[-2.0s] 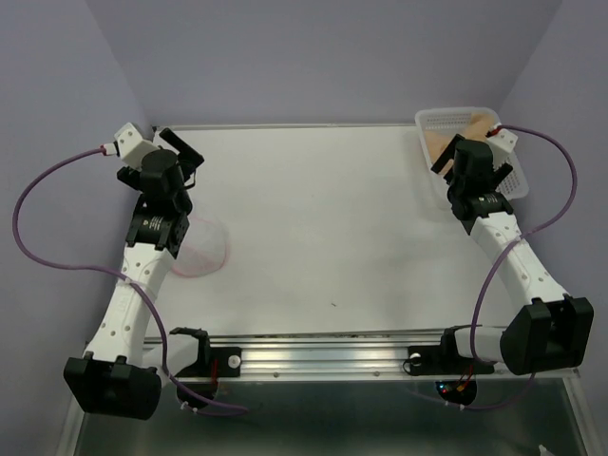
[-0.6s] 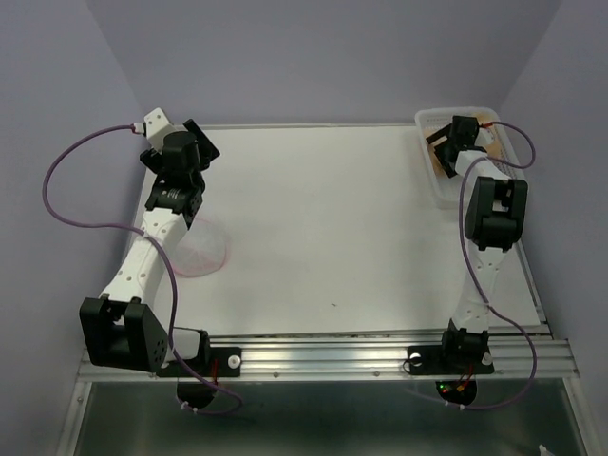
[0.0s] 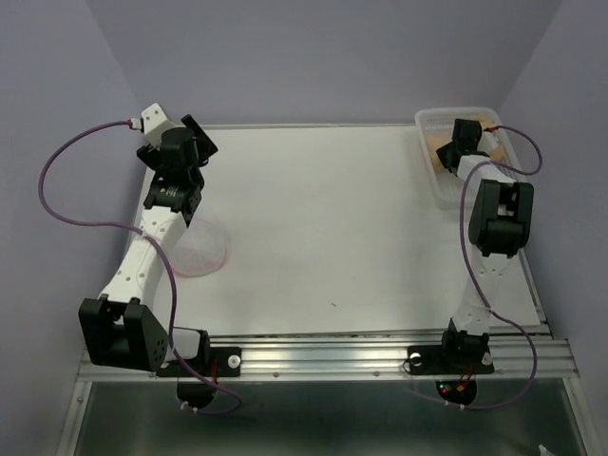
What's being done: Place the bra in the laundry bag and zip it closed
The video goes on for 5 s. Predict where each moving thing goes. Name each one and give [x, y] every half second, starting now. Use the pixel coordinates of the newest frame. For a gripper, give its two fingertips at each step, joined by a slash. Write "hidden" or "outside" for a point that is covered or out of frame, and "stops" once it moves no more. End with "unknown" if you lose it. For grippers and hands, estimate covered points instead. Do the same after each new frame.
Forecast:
beige bra: [462, 143] [425, 103] [316, 127] [320, 206] [320, 206] [321, 206] [322, 206] [346, 209] [354, 199] [344, 194] [339, 200]
robot's left gripper: [171, 157]/[200, 138] [177, 157]/[205, 138] [167, 161]/[195, 140] [189, 168]/[216, 150] [248, 179]/[274, 169] [264, 192]/[284, 185] [279, 195]/[287, 192] [293, 204]/[302, 202] [317, 208]/[325, 207] stops
robot's right gripper: [446, 156]/[446, 156] [436, 96]/[436, 96] [331, 140]/[334, 139] [354, 192]/[380, 191] [358, 214]/[383, 225] [351, 210]/[362, 219] [357, 214]/[358, 214] [387, 204]/[387, 204] [387, 183]/[387, 183] [358, 173]/[359, 173] [334, 186]/[339, 185]

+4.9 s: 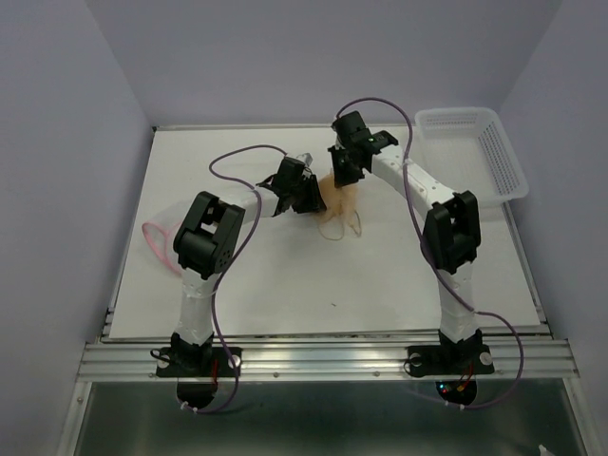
beige bra: [338, 199] [341, 204] [339, 203] [339, 202] [339, 202] [338, 202] [336, 197] [329, 190] [324, 196] stops
robot's left gripper: [319, 209]/[326, 207] [318, 208]/[325, 206] [304, 196]/[320, 192] [313, 179]/[333, 184] [319, 190]/[334, 195] [326, 185]/[326, 185] [331, 173]/[331, 173] [325, 152]/[325, 152] [308, 175]/[308, 175] [287, 175]/[311, 171] [226, 172]/[254, 157]
robot's right gripper: [338, 184]/[340, 184] [315, 183]/[333, 181] [347, 185]/[368, 184] [356, 219]/[375, 216] [352, 225]/[367, 223] [354, 228]/[358, 228] [352, 218]/[352, 218] [344, 210]/[344, 210] [331, 222]/[331, 222] [322, 214]/[345, 209] [328, 193]/[354, 187]

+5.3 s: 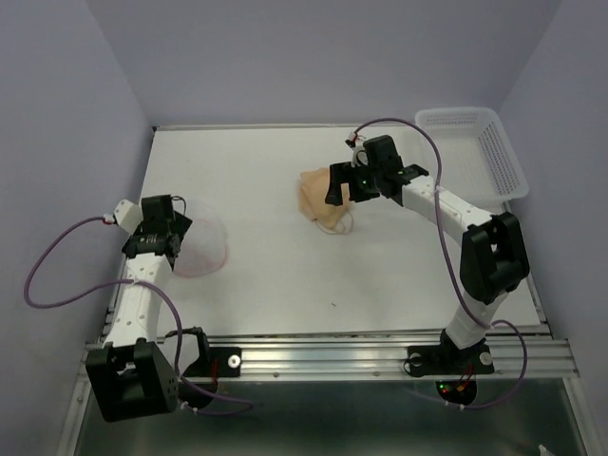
white mesh laundry bag with pink trim: [186, 238] [203, 229] [253, 216] [260, 215] [260, 215] [262, 214] [265, 213] [267, 214] [265, 221] [263, 229] [265, 228]
robot's left gripper: [161, 254]/[179, 226] [174, 249]/[189, 223] [236, 226]/[255, 207] [218, 215]/[237, 193] [191, 237]/[208, 211] [179, 249]/[195, 221] [179, 252]/[195, 224] [182, 247]/[198, 220] [189, 237]/[206, 213] [215, 221]/[235, 203] [237, 219]/[237, 219]
robot's right gripper: [325, 201]/[350, 196] [327, 201]/[352, 196] [329, 198]/[355, 192] [288, 234]/[311, 212] [263, 237]/[284, 214] [256, 266]/[266, 236] [264, 242]/[265, 239] [263, 231]/[263, 231] [267, 207]/[267, 207] [270, 217]/[270, 217] [275, 217]/[278, 214]

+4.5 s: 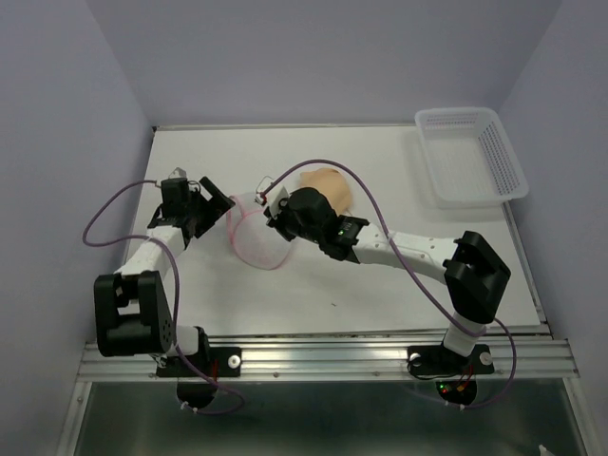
white mesh laundry bag with pink trim: [263, 229] [265, 229] [267, 228] [268, 225] [267, 226] [266, 229] [251, 241] [255, 244] [259, 244] [273, 225] [274, 203]
robot's left gripper: [213, 221]/[233, 203] [236, 219]/[236, 219] [241, 215]/[241, 215] [240, 212]/[240, 212] [241, 213]/[241, 213] [238, 214]/[238, 214] [240, 208]/[240, 208] [248, 208]/[248, 208] [246, 208]/[246, 208] [240, 189]/[240, 189] [225, 212]/[249, 197]
robot's right gripper: [270, 217]/[270, 217] [275, 216]/[277, 214] [264, 228]/[275, 208] [264, 229]/[274, 208] [262, 222]/[272, 200] [267, 239]/[276, 219] [260, 306]/[255, 280] [267, 238]/[291, 217] [278, 210]/[283, 208] [287, 174]/[287, 174] [279, 192]/[279, 192]

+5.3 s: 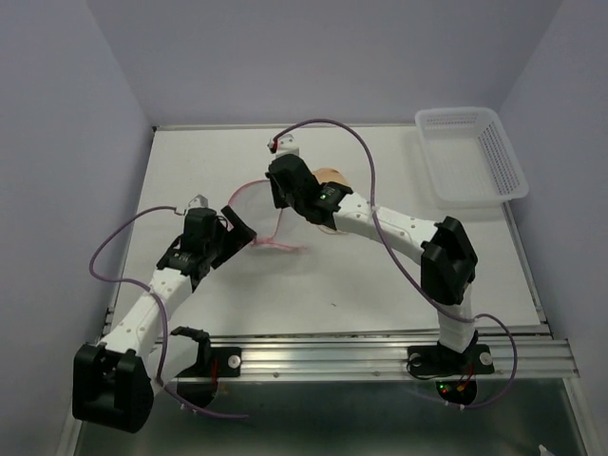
beige bra: [326, 198] [326, 198] [326, 198] [326, 198] [326, 198] [326, 198] [326, 198] [326, 198] [326, 198] [328, 202] [321, 166]
white mesh laundry bag with pink trim: [272, 215] [271, 216] [265, 215] [245, 202] [263, 236] [251, 227] [253, 221] [255, 217] [258, 216] stops
robot's left gripper: [231, 250]/[254, 232] [241, 256]/[257, 235] [252, 242]/[252, 242] [232, 199]/[232, 199] [234, 229]/[234, 229] [240, 212]/[240, 212] [245, 206]/[245, 206] [247, 202]/[247, 202] [252, 200]/[252, 200] stops
robot's right gripper: [277, 188]/[277, 188] [274, 191]/[274, 191] [276, 194]/[276, 194] [288, 176]/[288, 176] [295, 213]/[298, 212] [294, 198]/[319, 193] [356, 162]/[377, 165] [341, 186]/[357, 190] [330, 186]/[343, 191] [332, 197]/[332, 197] [342, 149]/[343, 148]

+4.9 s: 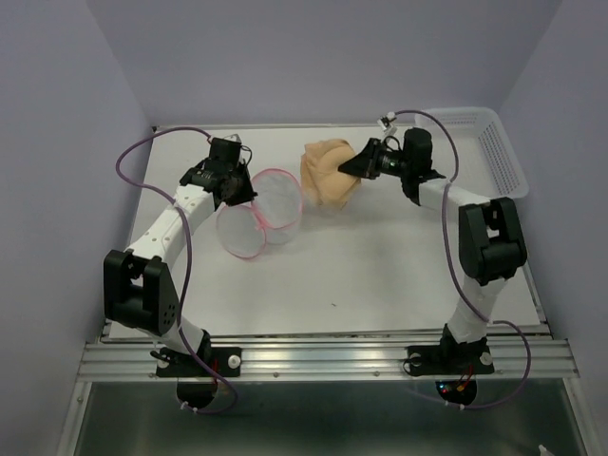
beige bra: [331, 173] [295, 149] [283, 168] [291, 185] [289, 193] [284, 192] [285, 198] [288, 202] [288, 204] [288, 203] [305, 194]
white mesh laundry bag with pink trim: [259, 213] [267, 213] [268, 219] [269, 215] [269, 214] [269, 213] [269, 212] [274, 215] [276, 215] [275, 215] [287, 209]
robot's left gripper: [252, 198]/[252, 198] [258, 197]/[258, 197] [261, 202]/[261, 202] [258, 198]/[258, 198] [259, 196]/[259, 196] [265, 198]/[265, 198] stops
robot's right gripper: [338, 168]/[339, 168] [309, 139]/[310, 138] [290, 162]/[291, 162] [301, 187]/[303, 187] [292, 209]/[293, 208] [272, 197]/[273, 196] [269, 206]/[285, 202] [275, 182]/[301, 172] [303, 183]/[328, 176] [307, 191]/[308, 191] [316, 180]/[316, 180]

